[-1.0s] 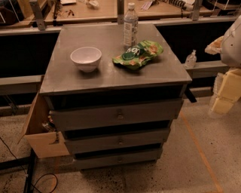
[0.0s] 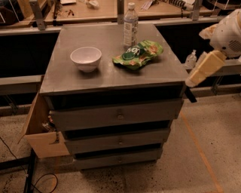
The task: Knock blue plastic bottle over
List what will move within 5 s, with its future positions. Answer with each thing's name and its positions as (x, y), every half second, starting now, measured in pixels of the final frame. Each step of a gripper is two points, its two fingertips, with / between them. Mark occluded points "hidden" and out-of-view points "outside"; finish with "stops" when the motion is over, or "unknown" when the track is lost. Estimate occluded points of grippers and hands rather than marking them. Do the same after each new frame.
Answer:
clear plastic bottle with white label: (131, 28) (131, 28) (131, 28) (131, 28) (131, 28) (131, 28) (131, 28) (131, 26) (132, 21) (123, 15) (114, 19)
robot gripper with yellow fingers: (188, 84)/(189, 75) (168, 59)/(173, 52) (146, 42)/(151, 38) (131, 24)/(136, 20) (126, 14)/(131, 11) (123, 23)/(128, 19) (118, 28)/(124, 23) (120, 23)/(126, 20) (123, 16)/(130, 14) (112, 12)/(120, 10) (103, 19)/(110, 14)

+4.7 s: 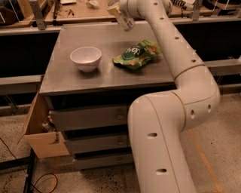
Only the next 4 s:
clear plastic bottle with white label: (119, 13) (112, 22) (110, 39) (115, 47) (115, 50) stops
green chip bag: (138, 55) (138, 55) (138, 56) (143, 59) (145, 60) stops
robot gripper with yellow fingers: (108, 10)/(116, 8) (100, 23)/(107, 18) (99, 43)/(104, 35) (104, 54)/(107, 44) (104, 60)/(108, 47) (104, 62)/(108, 46) (104, 58)/(106, 44) (111, 40)/(113, 29) (118, 21)/(120, 15)

